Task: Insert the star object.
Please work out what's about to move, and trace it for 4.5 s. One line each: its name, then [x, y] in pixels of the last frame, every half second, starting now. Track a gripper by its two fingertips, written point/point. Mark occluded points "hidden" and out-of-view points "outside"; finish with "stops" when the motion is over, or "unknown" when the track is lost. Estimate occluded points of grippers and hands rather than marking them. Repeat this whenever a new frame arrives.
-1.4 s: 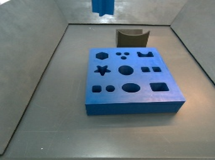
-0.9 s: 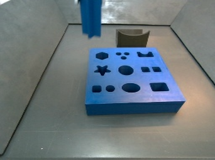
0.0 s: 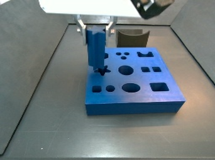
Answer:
blue star peg: [96, 48] [97, 53] [97, 55] [97, 55] [97, 54] [99, 53] [101, 54] [102, 54] [101, 63] [95, 67]
blue board with shaped holes: [130, 79] [130, 79] [130, 79] [130, 79] [130, 79] [130, 78] [130, 78] [130, 78] [128, 78] [122, 74]
gripper: [103, 44]/[88, 43] [104, 50]/[89, 49] [104, 50]/[89, 50] [103, 49]/[88, 50] [103, 49]/[88, 50] [106, 46]/[91, 48] [105, 48]/[91, 50] [108, 49]/[94, 52] [106, 58]/[93, 61] [100, 61]/[88, 64]

